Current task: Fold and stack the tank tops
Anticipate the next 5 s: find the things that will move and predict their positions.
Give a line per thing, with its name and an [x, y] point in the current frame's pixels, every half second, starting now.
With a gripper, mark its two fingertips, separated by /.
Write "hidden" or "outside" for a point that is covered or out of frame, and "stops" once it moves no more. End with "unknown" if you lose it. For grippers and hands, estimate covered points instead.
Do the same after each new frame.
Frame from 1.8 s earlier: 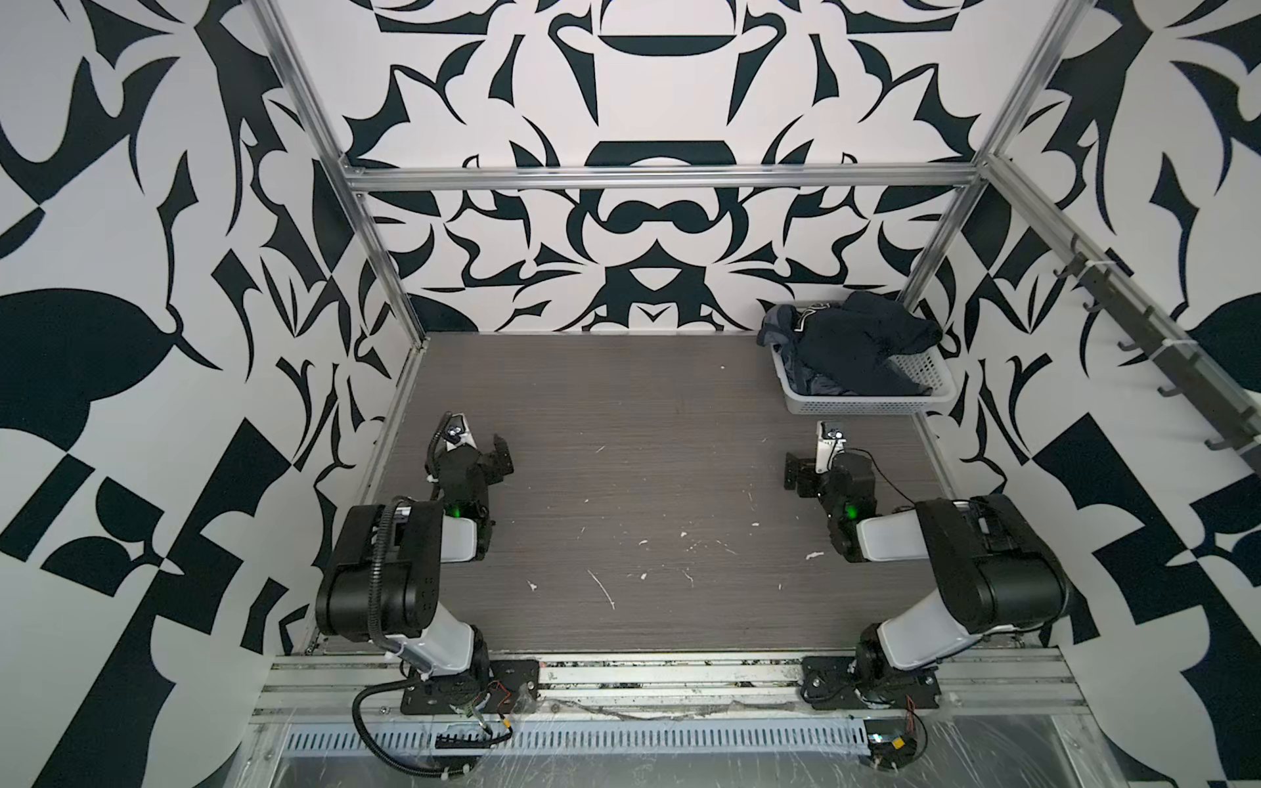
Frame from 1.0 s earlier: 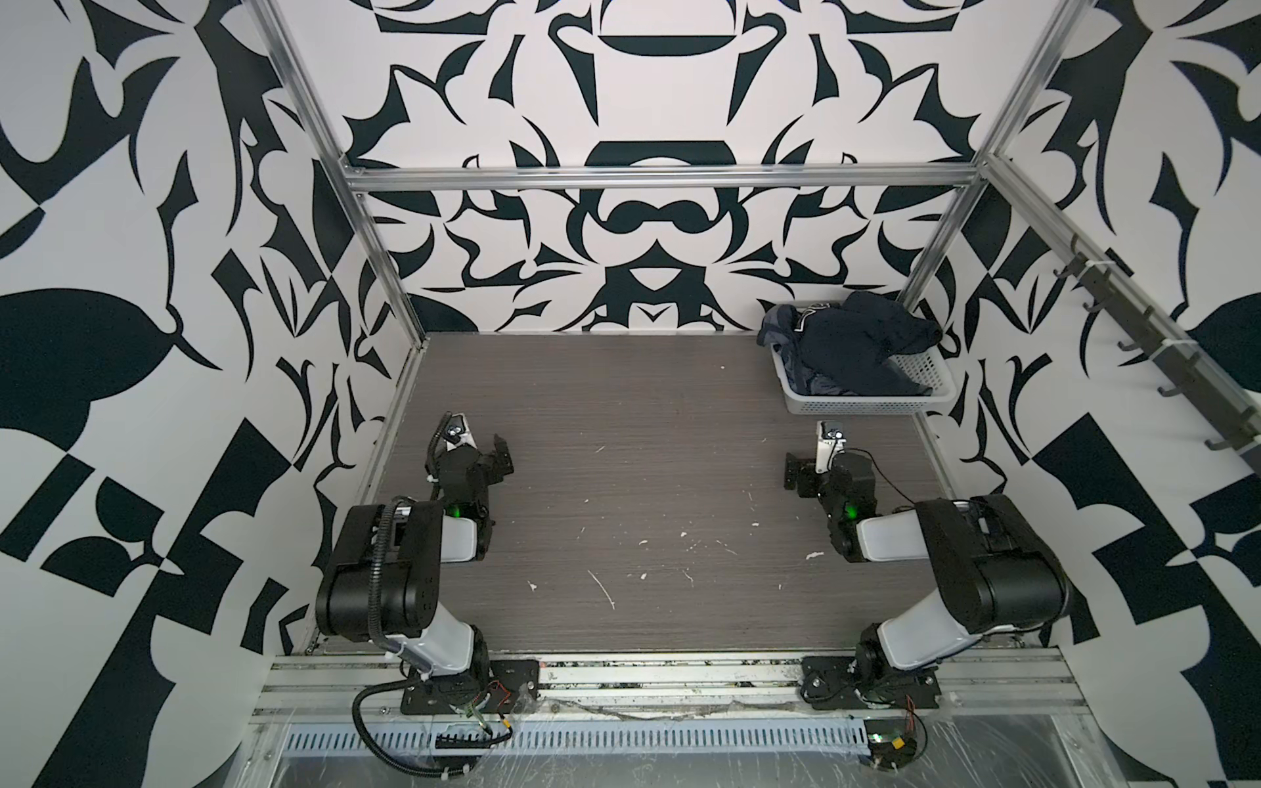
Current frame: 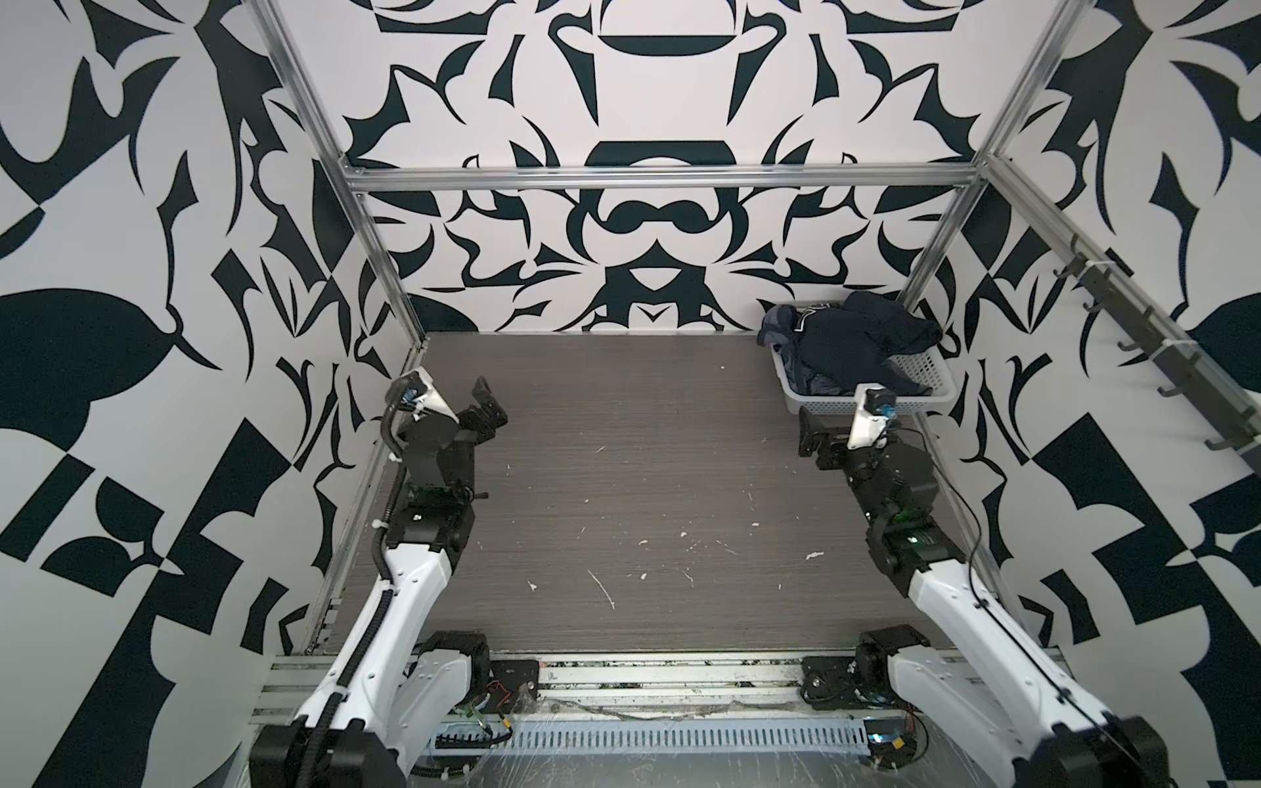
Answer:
navy tank top with red trim: [859, 343] [859, 343] [859, 343] [859, 343] [858, 339] [856, 333] [854, 327] [742, 375] [622, 444] [628, 479] [627, 479]
left gripper: [481, 378]/[502, 414] [495, 402]/[518, 421] [495, 422]/[518, 425] [494, 431]/[518, 429] [497, 432]/[521, 432] [499, 432]/[522, 434] [500, 433]/[524, 435] [500, 433]/[524, 435] [515, 437]/[536, 445] [548, 450]/[562, 474] [525, 471]/[527, 493]
right gripper: [802, 408]/[802, 441] [813, 373]/[806, 399] [830, 341]/[818, 364] [827, 329]/[817, 349] [828, 316]/[820, 333] [841, 294]/[834, 309] [854, 273]/[848, 285] [770, 307]/[767, 320] [688, 375]/[687, 393] [720, 441]/[719, 469] [704, 478]/[704, 506]

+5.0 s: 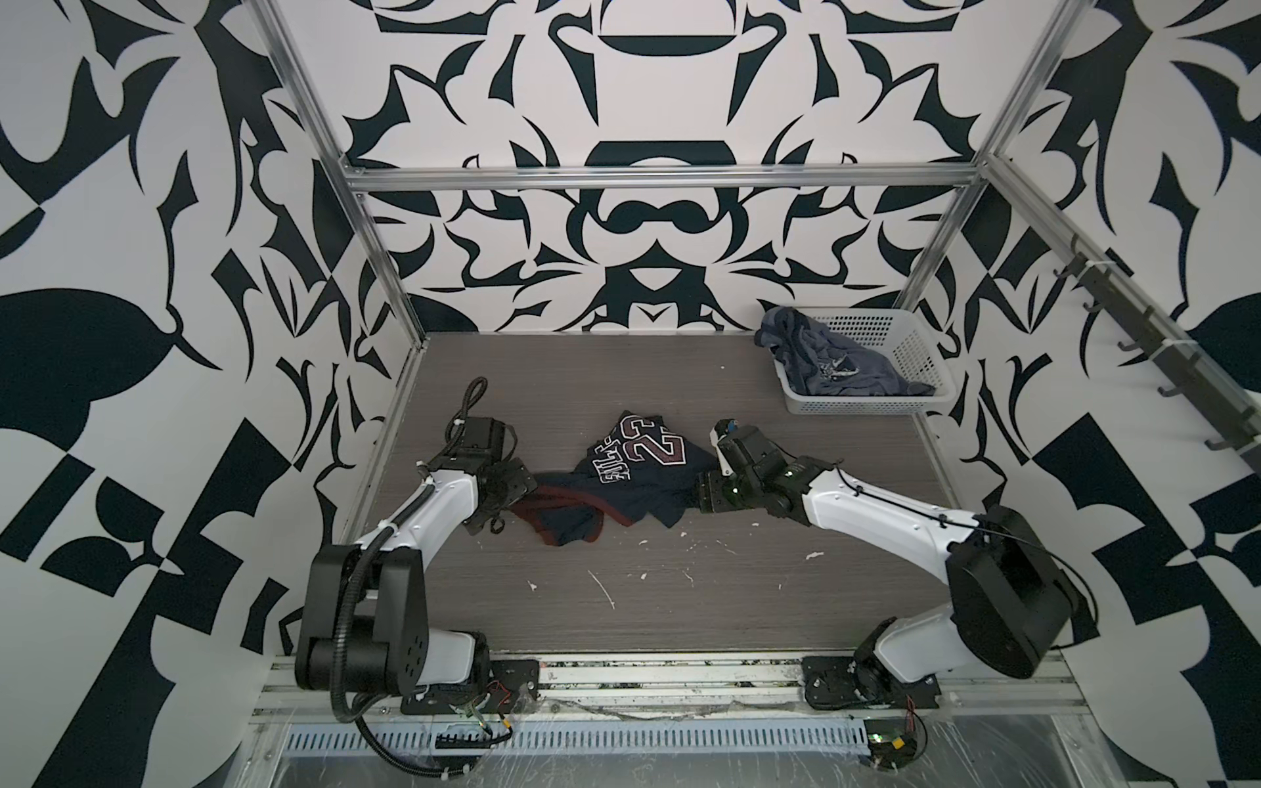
navy tank top with red trim: [627, 479] [627, 477] [699, 479] [736, 500] [738, 510] [736, 510] [699, 495] [664, 479] [660, 479] [637, 480] [600, 487]
left gripper: [522, 473]/[524, 494] [522, 473]/[520, 489] [501, 415]/[508, 437] [573, 441]/[583, 466] [643, 491]/[646, 508] [658, 501]/[655, 512] [597, 459]/[592, 468] [534, 438]/[528, 447] [528, 442]/[522, 452] [506, 445]/[499, 454] [457, 432]/[451, 442]
right gripper: [703, 479]/[703, 506] [708, 468]/[709, 487] [750, 439]/[752, 453] [764, 444]/[766, 458] [761, 453]/[763, 467] [763, 455]/[765, 469] [746, 452]/[750, 467] [708, 428]/[715, 441] [693, 496]/[708, 521] [696, 525]/[709, 542] [741, 486]/[749, 499]

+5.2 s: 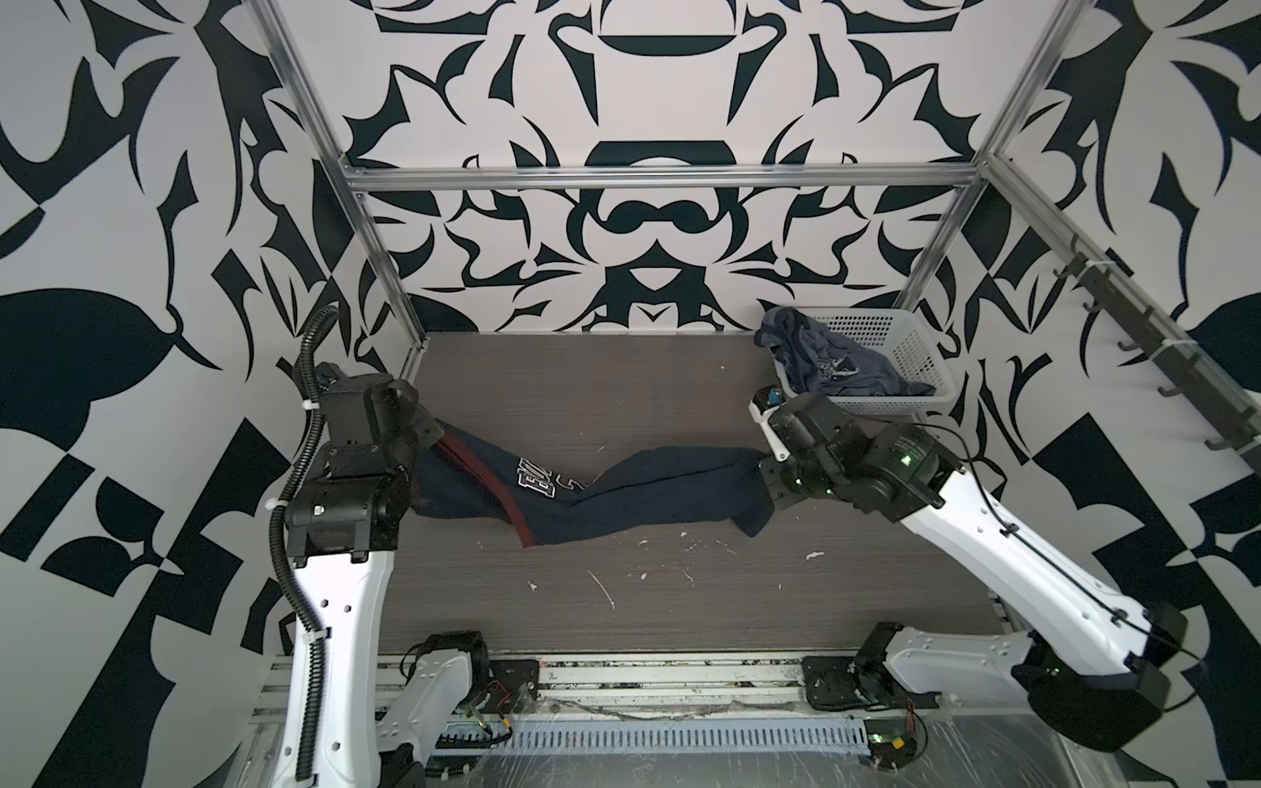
left gripper: [437, 426]/[432, 435] [473, 435]/[466, 445] [481, 437]/[473, 447] [481, 443]/[473, 452] [481, 445]/[473, 455] [466, 449]/[458, 459] [453, 450]/[445, 460] [442, 450]/[434, 460] [428, 455]/[420, 465] stops
right gripper: [763, 465]/[768, 479] [756, 444]/[762, 461] [769, 450]/[775, 474] [768, 460]/[774, 479] [761, 438]/[765, 451] [752, 405]/[757, 415] [751, 390]/[758, 406] [751, 399]/[759, 421] [734, 406]/[742, 429] [720, 404]/[727, 425] [731, 404]/[736, 418]

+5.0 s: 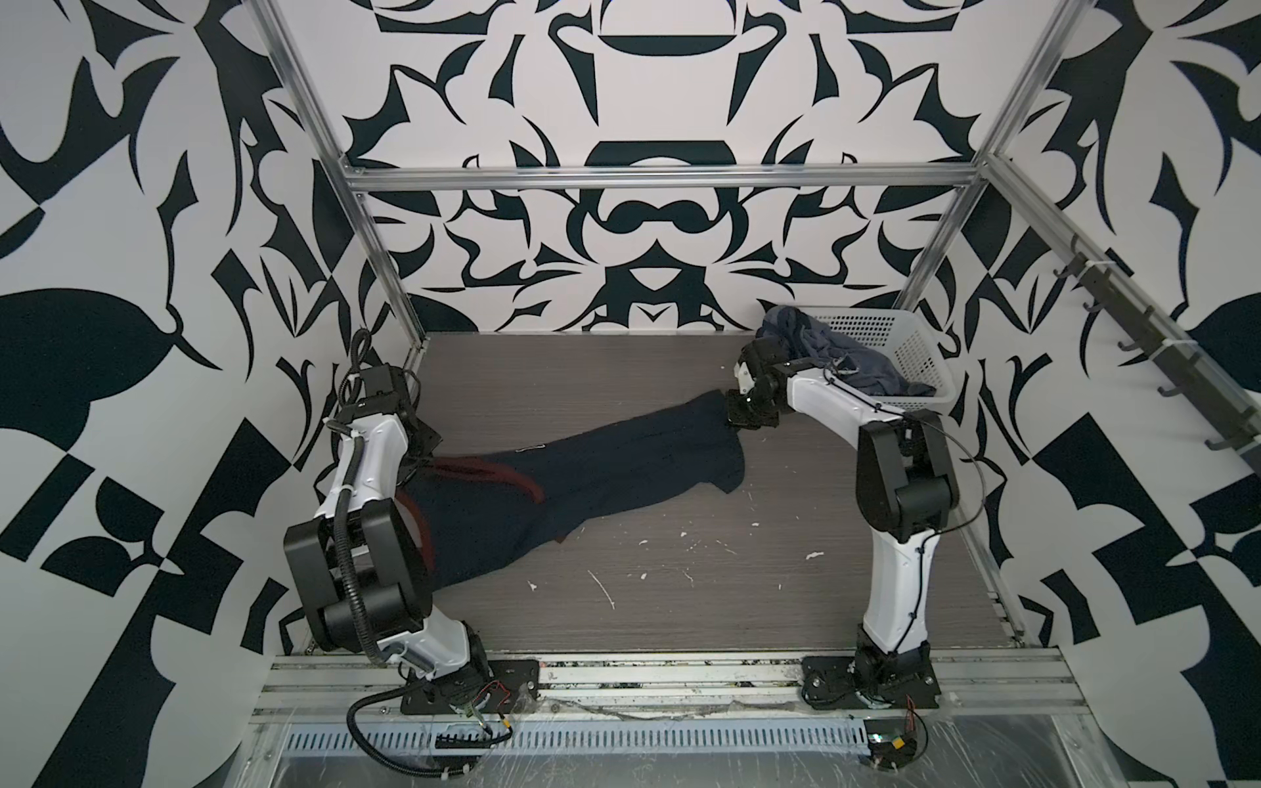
navy tank top with red trim: [565, 483] [584, 447] [598, 469] [607, 535] [611, 566] [609, 546] [609, 546] [609, 546] [609, 546] [615, 517] [615, 510]
left gripper: [428, 455]/[420, 465] [400, 408]/[393, 418] [398, 412]/[393, 422] [425, 446]/[419, 456] [450, 466]/[442, 475] [476, 432]/[455, 453] [555, 422]/[531, 437] [575, 418]/[551, 431] [570, 419]/[560, 428] [555, 390]/[547, 398] [545, 387]/[538, 396]
right gripper: [725, 406]/[731, 420] [809, 375]/[810, 388] [829, 380]/[830, 393] [795, 412]/[798, 424] [764, 425]/[768, 437] [753, 399]/[757, 411] [753, 401]/[757, 413] [753, 404]/[757, 416] [753, 404]/[757, 416] [757, 387]/[761, 398] [763, 385]/[767, 397]

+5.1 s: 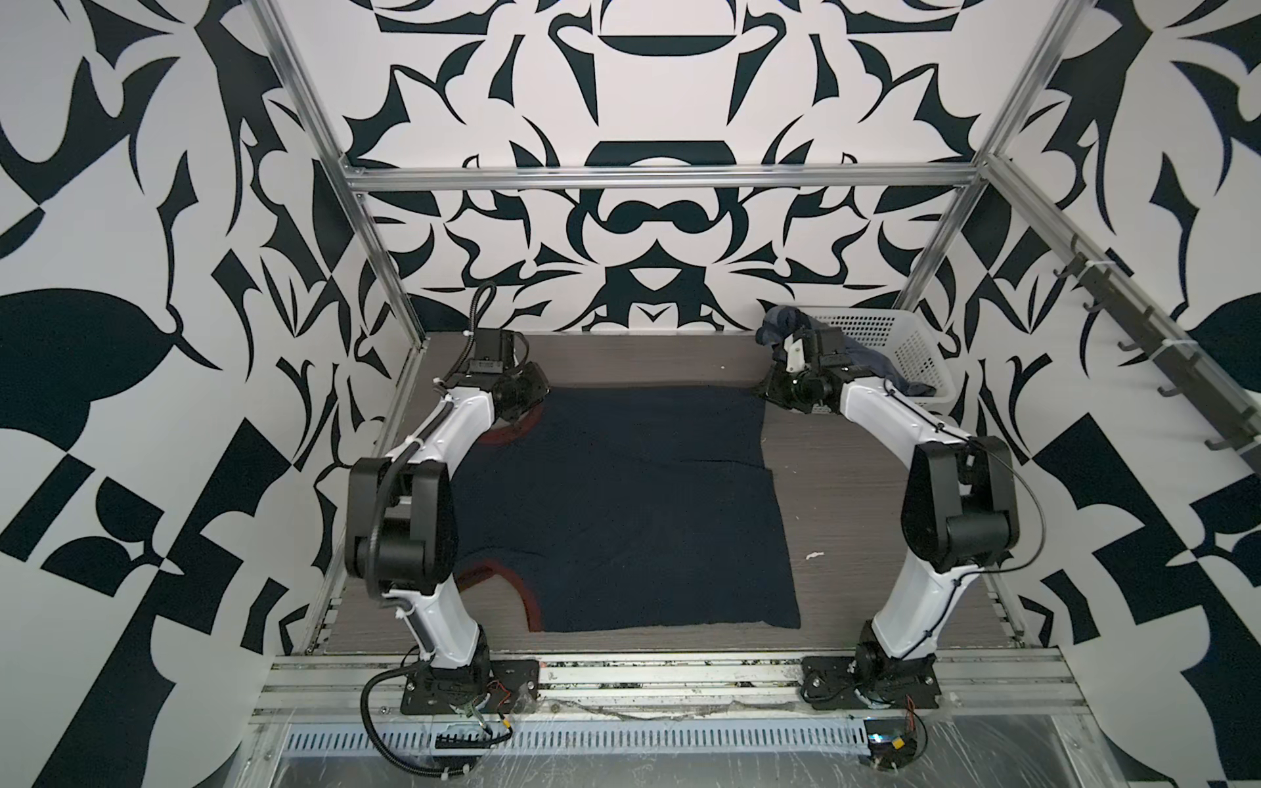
navy tank top with red trim: [615, 510] [615, 481] [615, 492] [615, 494] [615, 496] [616, 496] [617, 496] [618, 495] [619, 495] [624, 497] [630, 500]
left gripper: [544, 388]/[536, 398] [516, 366]/[512, 376] [538, 378]/[528, 390] [552, 378]/[536, 393] [567, 378]/[544, 396] [573, 388]/[546, 408] [572, 408]/[544, 427] [579, 435]/[548, 456] [585, 463]/[551, 485] [571, 438]/[539, 462] [556, 410]/[526, 435]
right gripper: [764, 386]/[768, 398] [794, 355]/[794, 366] [768, 367]/[771, 379] [745, 370]/[749, 385] [722, 374]/[727, 391] [708, 373]/[715, 391] [704, 373]/[712, 393] [710, 419]/[718, 441] [717, 466]/[725, 489] [745, 475]/[748, 496] [774, 481]/[772, 500]

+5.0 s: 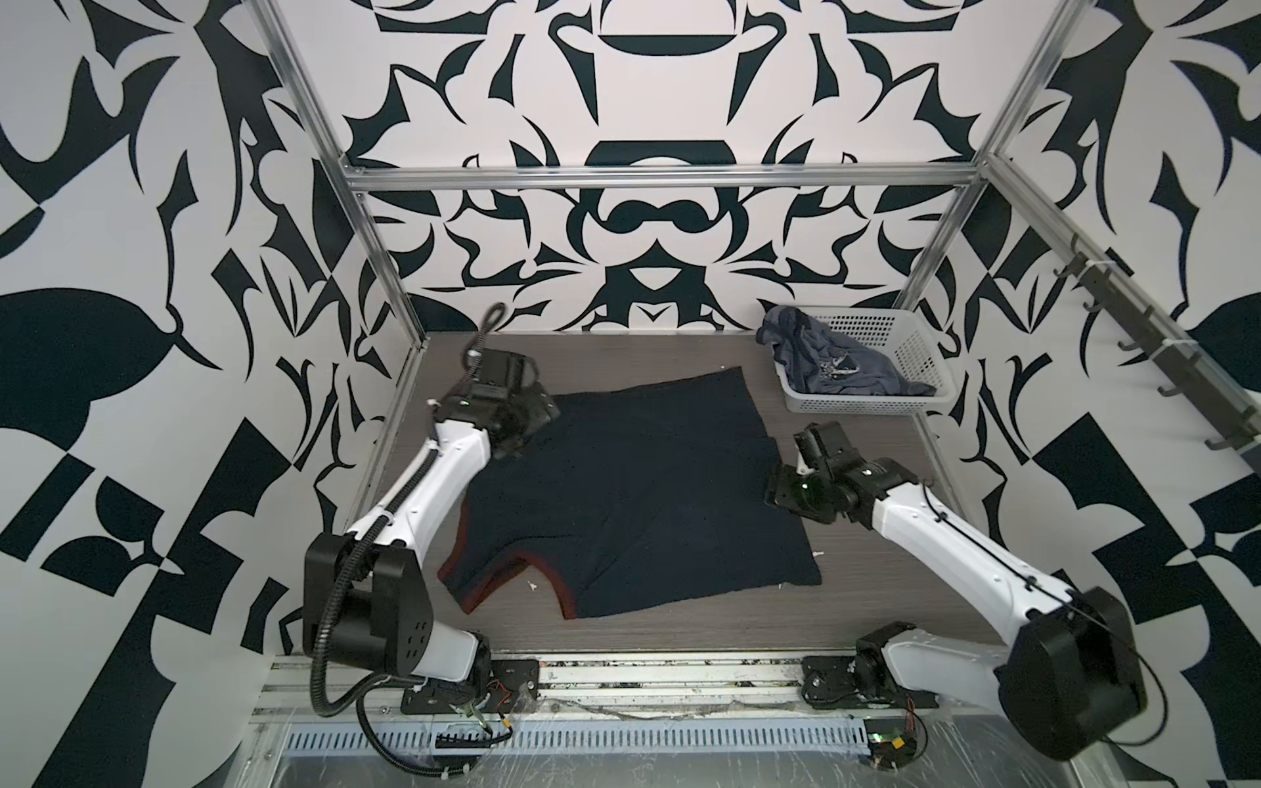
left gripper: [556, 410]/[526, 435] [532, 424]/[493, 461] [519, 411]/[482, 449] [526, 418]/[493, 453] [575, 432]/[554, 456] [616, 447]/[604, 461] [608, 456]/[581, 473] [574, 450]/[541, 472] [565, 454]/[548, 468] [538, 430]/[527, 441] [516, 410]/[508, 420]
right gripper: [774, 481]/[772, 500] [729, 479]/[729, 500] [728, 484]/[730, 504] [734, 482]/[736, 501] stops

